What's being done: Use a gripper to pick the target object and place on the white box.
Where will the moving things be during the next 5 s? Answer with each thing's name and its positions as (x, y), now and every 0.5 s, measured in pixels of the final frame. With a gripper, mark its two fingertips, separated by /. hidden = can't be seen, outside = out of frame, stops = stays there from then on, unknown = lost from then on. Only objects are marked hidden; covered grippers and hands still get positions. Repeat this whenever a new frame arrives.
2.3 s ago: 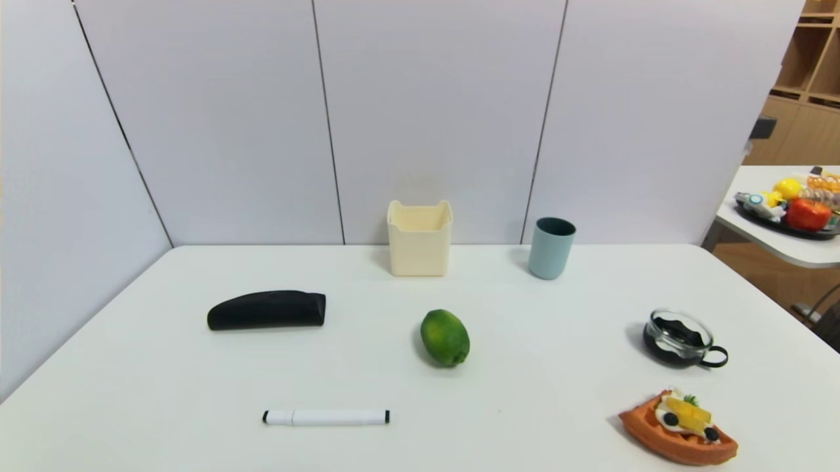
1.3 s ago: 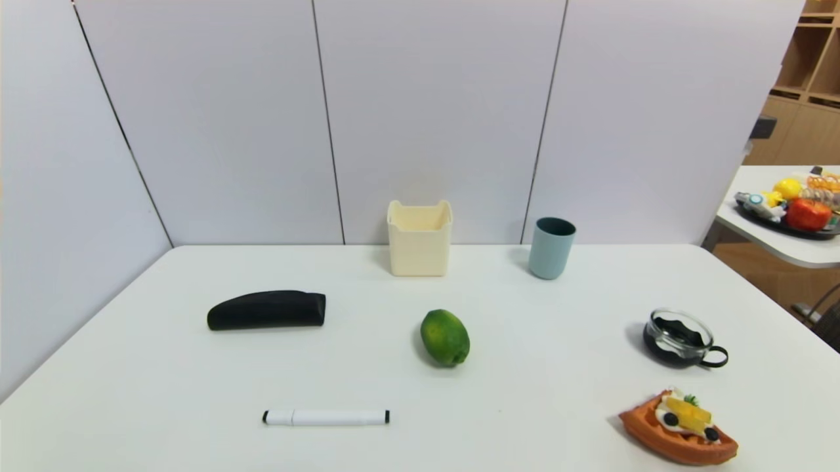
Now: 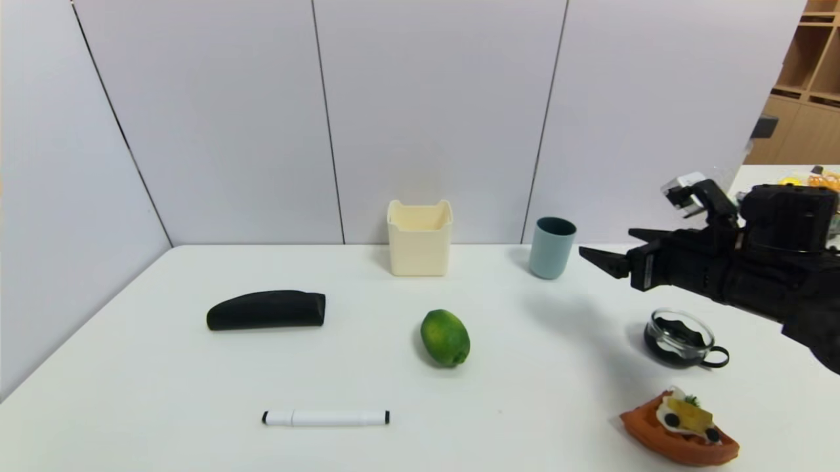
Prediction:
blue-gray cup: (553, 248) (553, 248) (553, 248) (553, 248) (553, 247) (553, 239) (553, 232) (536, 204) (501, 153) (470, 141) (445, 172)
robot's right gripper: (581, 257)/(631, 239) (549, 257)/(592, 243) (538, 261)/(579, 248) (532, 258)/(573, 246) (530, 256)/(571, 246) (528, 251)/(568, 243) (534, 250)/(560, 245) (527, 195)/(553, 190) (492, 123)/(518, 116) (434, 148)/(458, 138) (413, 181)/(435, 171)

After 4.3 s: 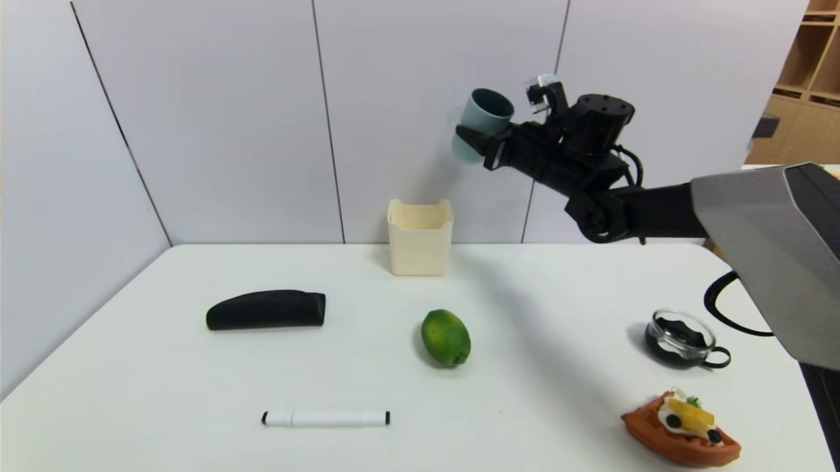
blue-gray cup: (482, 126) (456, 158) (434, 187) (430, 203) (425, 211) (422, 225) (419, 240) stops
robot's right gripper: (458, 131)/(483, 123) (418, 166)/(440, 156) (414, 196)/(436, 184) (412, 213)/(432, 201) (408, 220)/(428, 208) (408, 224)/(428, 213) (405, 229)/(429, 214) (404, 228)/(431, 210) (411, 185)/(443, 165) (465, 109)/(507, 91) (571, 125)/(632, 108)

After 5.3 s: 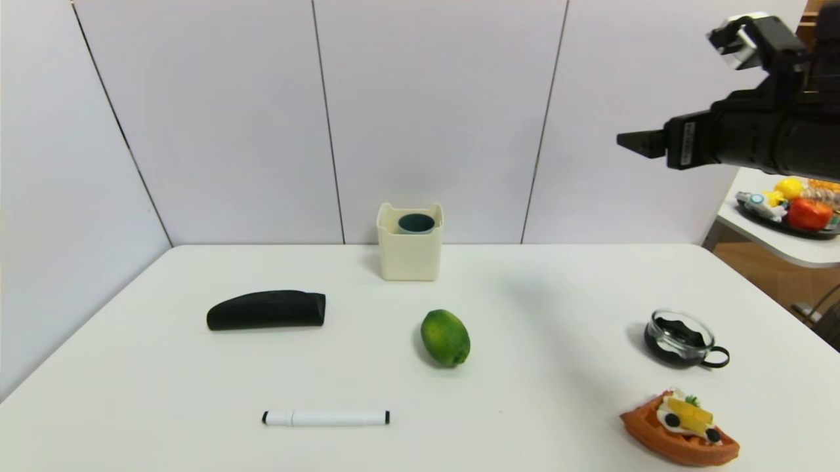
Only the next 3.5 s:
robot's right gripper: (620, 142)/(693, 122) (745, 193)/(830, 168) outside outside stops

